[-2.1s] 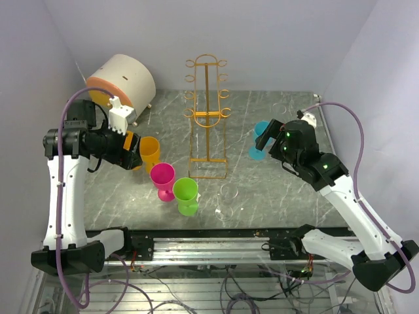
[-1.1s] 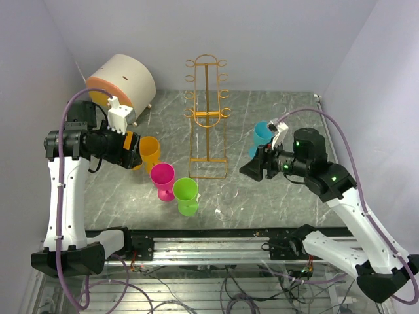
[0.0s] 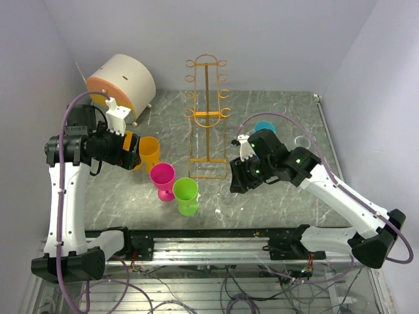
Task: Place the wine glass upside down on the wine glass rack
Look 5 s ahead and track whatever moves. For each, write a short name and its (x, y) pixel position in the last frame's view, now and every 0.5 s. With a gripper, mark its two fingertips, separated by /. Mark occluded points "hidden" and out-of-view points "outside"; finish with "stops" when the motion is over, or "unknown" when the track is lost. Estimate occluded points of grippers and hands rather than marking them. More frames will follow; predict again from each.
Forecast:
clear champagne flute: (227, 201) (228, 198) (226, 183) (208, 165) (181, 152) (155, 139) (149, 136) (149, 137) (146, 137) (143, 138) (139, 133)
robot's left gripper: (120, 152)/(141, 161) (120, 154)/(141, 162) (114, 136)/(138, 144) (115, 125)/(137, 120) (139, 133)/(143, 116) (141, 126)/(142, 109) (142, 126)/(143, 110) (142, 128)/(144, 114) (142, 124)/(143, 116) (142, 121)/(142, 118) (139, 107)/(140, 106)
robot's right gripper: (231, 190)/(238, 185) (233, 190)/(235, 190) (242, 178)/(243, 178) (227, 146)/(228, 145) (193, 132)/(194, 132) (162, 148)/(163, 147) (168, 151)/(169, 150) (160, 152)/(161, 152) (152, 156)/(153, 155) (151, 157)/(152, 157) (149, 164)/(157, 160)

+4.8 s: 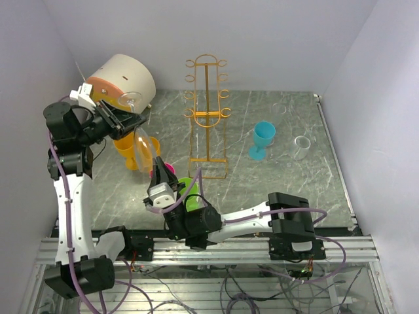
clear champagne flute: (141, 137) (136, 123) (141, 109) (154, 83) (165, 75) (172, 77) (180, 78) (186, 81) (187, 81) (185, 77) (184, 77)
robot's left gripper: (143, 117)/(144, 116) (138, 105)/(139, 104) (145, 91)/(148, 91) (161, 71)/(163, 73) (176, 68)/(177, 70) (183, 70)/(183, 72) (191, 68)/(191, 70) (194, 75)/(194, 77) (195, 74)/(196, 76) (195, 67)/(196, 70) (195, 67)/(196, 69)
robot's right gripper: (154, 159)/(155, 158) (139, 173)/(165, 160) (143, 181)/(170, 159) (192, 156)/(221, 139) (218, 144)/(247, 134) (263, 103)/(289, 110) (281, 105)/(304, 114) (279, 111)/(302, 121) (277, 115)/(300, 124) (274, 117)/(297, 126) (273, 118)/(296, 127)

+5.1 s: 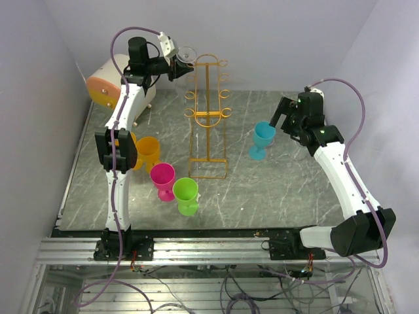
clear champagne flute: (184, 77) (185, 78) (188, 80) (190, 82) stops
clear champagne flute: (275, 121) (275, 121) (275, 121) (275, 121) (275, 121) (275, 121) (275, 121) (275, 121) (276, 122) (279, 117) (285, 90)
robot's left gripper: (195, 68)/(196, 70) (195, 69)/(196, 71) (197, 71)/(198, 74) (198, 74)/(199, 76) (197, 75)/(199, 81) (194, 73)/(199, 87) (192, 69)/(197, 83) (190, 73)/(195, 88) (184, 72)/(190, 86) (172, 68)/(180, 82) (154, 68)/(166, 82)
robot's right gripper: (273, 119)/(295, 128) (272, 119)/(294, 127) (271, 120)/(293, 128) (271, 122)/(293, 131) (273, 121)/(295, 131) (278, 114)/(301, 124) (281, 107)/(302, 117) (282, 109)/(299, 117) (283, 113)/(288, 115) (288, 115)/(289, 115) (310, 90)/(312, 90)

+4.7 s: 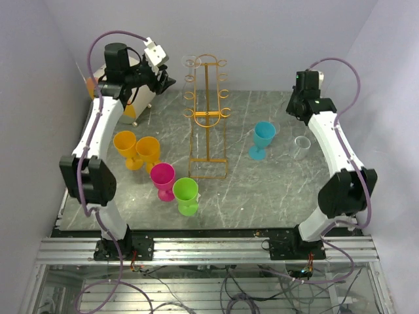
clear champagne flute: (282, 113) (286, 77) (260, 63) (212, 76) (196, 79) (176, 92) (167, 96) (165, 95) (160, 92) (147, 84) (145, 82)
robot's left gripper: (167, 67)/(176, 81) (150, 75)/(165, 87) (169, 93)/(173, 85) (168, 84)/(168, 69) (169, 81)/(168, 65) (170, 81)/(168, 65) (169, 79)/(168, 69) (165, 78)/(165, 72) (164, 72)/(164, 72) (142, 53)/(143, 53) (154, 65)/(155, 65)
robot's right gripper: (293, 110)/(294, 110) (315, 78)/(317, 78) (271, 63)/(272, 63) (220, 83)/(222, 83) (209, 92)/(211, 92) (190, 102)/(192, 102) (178, 107)/(180, 107) (175, 112)/(177, 111) (175, 114)/(181, 112) (178, 108)/(211, 97) (249, 90)/(278, 95)

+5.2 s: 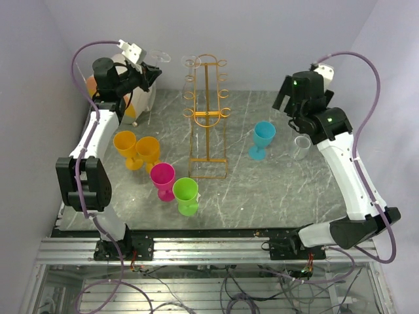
clear champagne flute: (150, 85) (155, 85) (156, 87) (161, 94) (161, 93) (166, 89) (174, 89) (182, 90) (185, 93) (187, 92) (189, 94)
robot's left gripper: (161, 70)/(162, 71) (171, 70)/(171, 71) (172, 76)/(173, 76) (173, 81)/(173, 82) (174, 83)/(175, 83) (179, 78)/(179, 79) (184, 79)/(184, 80) (186, 81)/(186, 81) (188, 84)/(189, 84) stops
robot's right gripper: (281, 100)/(307, 109) (310, 145)/(324, 152) (310, 150)/(323, 158) (304, 145)/(316, 152) (304, 145)/(316, 151) (303, 146)/(315, 152) (303, 147)/(314, 153) (302, 150)/(314, 156) stops

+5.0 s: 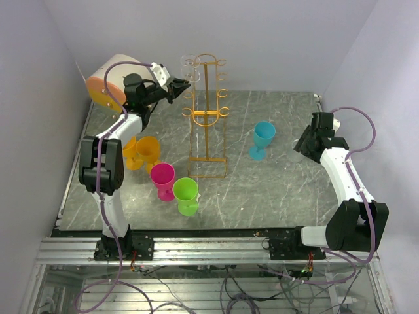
clear wine glass: (295, 152) (295, 152) (296, 152) (299, 148) (301, 130) (290, 92) (257, 71) (225, 80) (208, 82) (196, 88) (187, 92)
robot's left gripper: (191, 84)/(191, 85) (190, 88)/(193, 93) (187, 88)/(190, 93) (176, 90)/(180, 95) (145, 94)/(166, 107) (168, 110)/(178, 100) (186, 86)/(188, 66) (195, 84)/(198, 65) (195, 83)/(198, 67) (194, 80)/(197, 66) (191, 77)/(193, 67)
robot's right gripper: (300, 150)/(311, 156) (301, 150)/(310, 155) (305, 151)/(308, 153) (310, 147)/(313, 148) (317, 129)/(321, 130) (325, 94)/(328, 96) (259, 67)/(263, 68) (238, 80)/(241, 80) (218, 83)/(222, 83) (208, 88)/(212, 88) (197, 91)/(202, 91)

